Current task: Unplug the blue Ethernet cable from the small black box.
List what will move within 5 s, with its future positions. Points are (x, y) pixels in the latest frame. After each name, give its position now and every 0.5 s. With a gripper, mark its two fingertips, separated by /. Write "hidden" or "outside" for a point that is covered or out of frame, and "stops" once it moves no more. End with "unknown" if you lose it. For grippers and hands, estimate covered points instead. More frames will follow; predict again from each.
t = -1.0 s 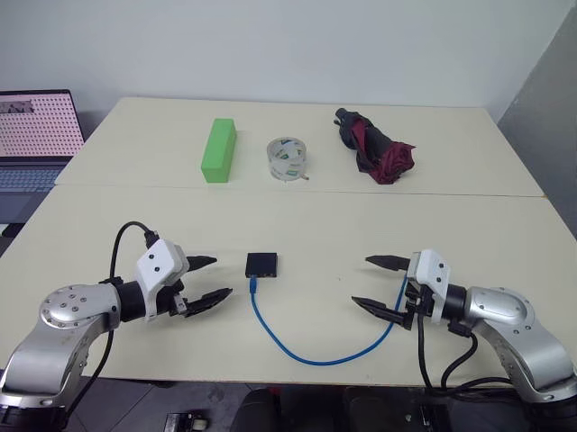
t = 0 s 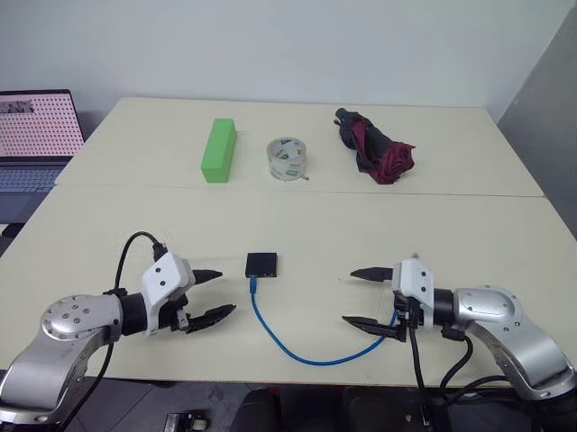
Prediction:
small black box: (261, 265) (261, 265) (261, 265) (262, 264) (263, 264) (265, 266) (262, 266) (262, 266) (262, 266) (268, 261) (280, 252)
blue Ethernet cable: (335, 322) (335, 322) (335, 322) (338, 320) (350, 311) (379, 292) (384, 287) (384, 287) (384, 287) (394, 279) (407, 271)
left gripper: (223, 274)/(236, 306) (231, 284)/(242, 319) (238, 290)/(248, 329) (242, 287)/(252, 328) (244, 284)/(253, 324) (244, 278)/(253, 316) (232, 278)/(241, 313) (225, 273)/(235, 308) (225, 269)/(236, 304) (248, 256)/(259, 285) (278, 247)/(286, 268)
right gripper: (350, 274)/(342, 317) (352, 290)/(352, 336) (363, 310)/(371, 358) (381, 325)/(386, 345) (396, 320)/(398, 326) (433, 291)/(436, 301) (393, 270)/(395, 301) (284, 264)/(274, 291) (276, 276)/(273, 284) (288, 265)/(287, 273) (303, 252)/(305, 261)

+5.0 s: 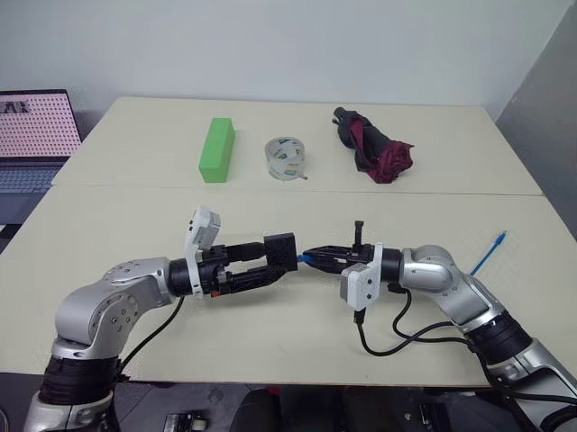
small black box: (280, 252) (279, 252) (279, 252) (284, 265) (293, 263) (292, 267) (294, 268) (288, 262) (281, 254) (273, 246) (237, 217)
blue Ethernet cable: (407, 271) (407, 271) (408, 271) (410, 273) (413, 273) (413, 274) (413, 274) (428, 271) (446, 267) (464, 264) (467, 265)
left gripper: (278, 247)/(286, 268) (281, 252)/(287, 266) (285, 257)/(288, 265) (290, 266)/(291, 277) (298, 263)/(298, 275) (298, 266)/(298, 280) (299, 267)/(299, 281) (293, 261)/(294, 274) (285, 253)/(287, 265) (277, 246)/(279, 256) (238, 216)/(244, 223)
right gripper: (303, 252)/(305, 261) (305, 252)/(307, 266) (307, 252)/(310, 270) (317, 252)/(313, 277) (308, 261)/(303, 284) (310, 266)/(307, 287) (309, 267)/(307, 284) (331, 258)/(329, 268) (357, 243)/(355, 250) (384, 229)/(380, 233) (341, 220)/(333, 250)

